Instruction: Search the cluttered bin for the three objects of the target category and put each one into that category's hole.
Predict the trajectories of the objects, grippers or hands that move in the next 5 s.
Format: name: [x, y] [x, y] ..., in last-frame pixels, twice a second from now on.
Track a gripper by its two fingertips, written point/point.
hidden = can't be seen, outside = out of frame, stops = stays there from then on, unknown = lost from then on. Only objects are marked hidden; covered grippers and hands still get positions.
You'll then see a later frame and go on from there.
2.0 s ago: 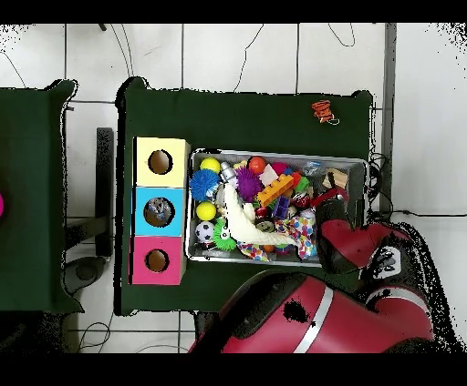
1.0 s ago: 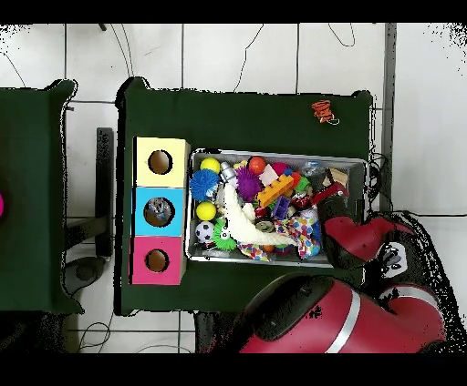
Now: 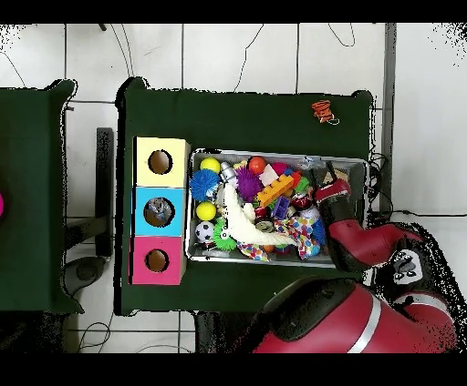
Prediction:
crumpled clear plastic bottle: [310, 165] [310, 164] [303, 164] [300, 167] [303, 168] [307, 168] [307, 168] [307, 168] [311, 170] [311, 168] [318, 169]
gripper: [317, 169]/[329, 163] [317, 168]/[327, 164] [317, 166]/[318, 166] [317, 167]/[318, 166] [319, 169]/[319, 169] [320, 176]/[320, 176] [327, 170]/[327, 170] [317, 166]/[324, 163] [310, 168]/[323, 163] [312, 166]/[325, 161] [316, 166]/[330, 161]

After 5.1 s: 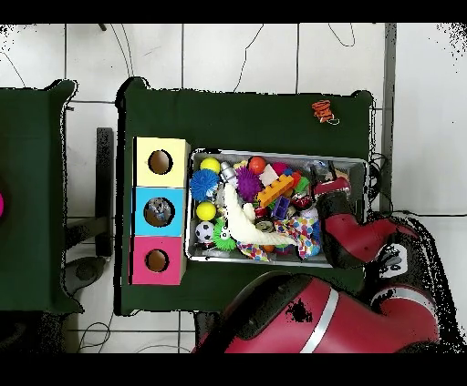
gripper: [318, 166]/[332, 162] [327, 168]/[331, 166] [328, 167]/[330, 167] [322, 170]/[322, 170] [311, 191]/[311, 191] [324, 187]/[324, 187] [347, 177]/[347, 177] [344, 166]/[344, 166] [337, 170]/[338, 170] [329, 171]/[344, 170] [329, 171]/[344, 170]

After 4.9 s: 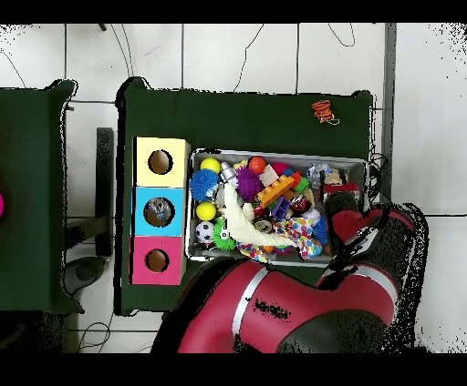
gripper: [329, 171]/[344, 169] [326, 176]/[340, 173] [321, 178]/[335, 174] [321, 175]/[335, 172] [319, 175]/[332, 171] [326, 173]/[339, 168] [336, 173]/[339, 172] [344, 176]/[344, 176] [348, 179]/[348, 179] [340, 173]/[343, 172] [328, 171]/[341, 168]

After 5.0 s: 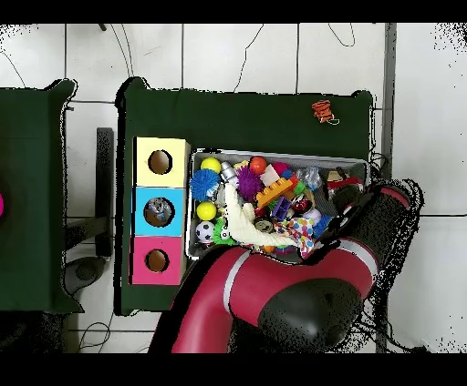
gripper: [328, 171]/[341, 168] [327, 170]/[340, 167] [322, 171]/[334, 168] [318, 171]/[331, 167] [317, 173]/[329, 167] [316, 176]/[325, 170] [320, 175]/[320, 175] [321, 175]/[321, 175] [316, 179]/[327, 170] [316, 179]/[327, 171] [306, 192]/[315, 182]

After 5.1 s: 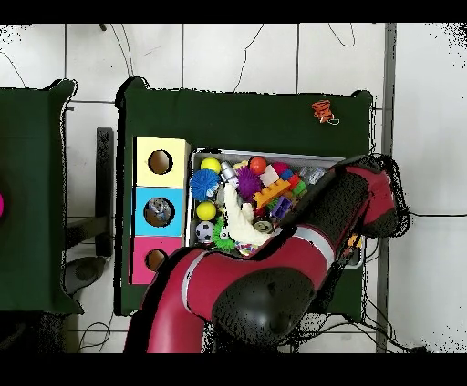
gripper: [304, 195]/[312, 185] [295, 199]/[303, 188] [306, 180]/[316, 170] [324, 172]/[336, 165] [322, 177]/[334, 170] [323, 178]/[335, 171] [320, 179]/[332, 172] [315, 180]/[327, 174] [319, 176]/[319, 176] [319, 176]/[319, 176] [312, 179]/[322, 173]

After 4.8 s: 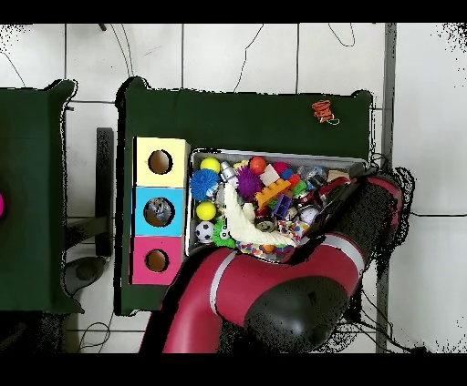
crumpled clear plastic bottle: [312, 177] [314, 176] [314, 176] [315, 176] [315, 176] [313, 176] [319, 175] stops
gripper: [318, 176]/[319, 176] [312, 180]/[323, 173] [312, 179]/[324, 173] [313, 179]/[325, 173] [314, 179]/[325, 172] [316, 176]/[328, 169] [324, 175]/[336, 169] [329, 174]/[341, 167] [336, 169]/[349, 163] [340, 169]/[354, 164] [324, 173]/[336, 164]

